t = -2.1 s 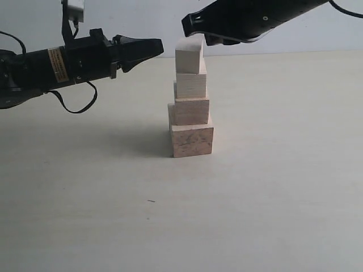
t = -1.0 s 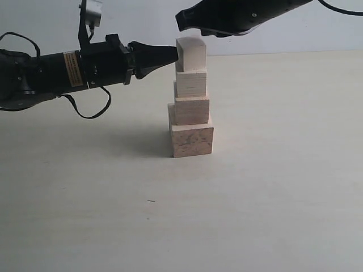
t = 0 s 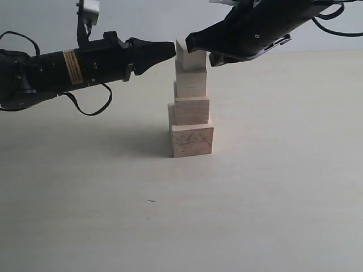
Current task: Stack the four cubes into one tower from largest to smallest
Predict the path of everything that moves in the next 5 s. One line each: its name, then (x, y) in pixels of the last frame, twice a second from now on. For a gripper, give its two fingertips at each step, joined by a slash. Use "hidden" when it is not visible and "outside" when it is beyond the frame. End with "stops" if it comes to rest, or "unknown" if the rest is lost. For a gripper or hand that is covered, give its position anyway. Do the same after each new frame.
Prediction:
robot's right gripper: (213, 62)/(213, 62) (217, 55)/(217, 55) (213, 53)/(213, 53) (209, 57)/(209, 57) (214, 41)/(215, 41) (207, 44)/(207, 44) (205, 39)/(205, 39) (215, 49)/(215, 49) (209, 46)/(209, 46) (203, 47)/(203, 47) (205, 37)/(205, 37)

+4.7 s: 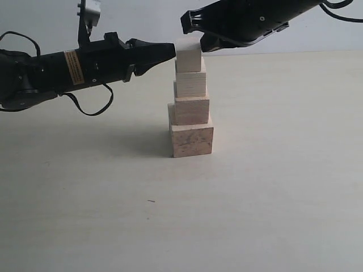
robot's left gripper: (174, 49)/(174, 49) (163, 42)/(163, 42) outside outside outside outside outside stops
robot's right gripper: (202, 47)/(203, 47) (209, 29)/(210, 29) (317, 39)/(318, 39) (351, 49)/(351, 49) outside outside outside outside outside outside outside

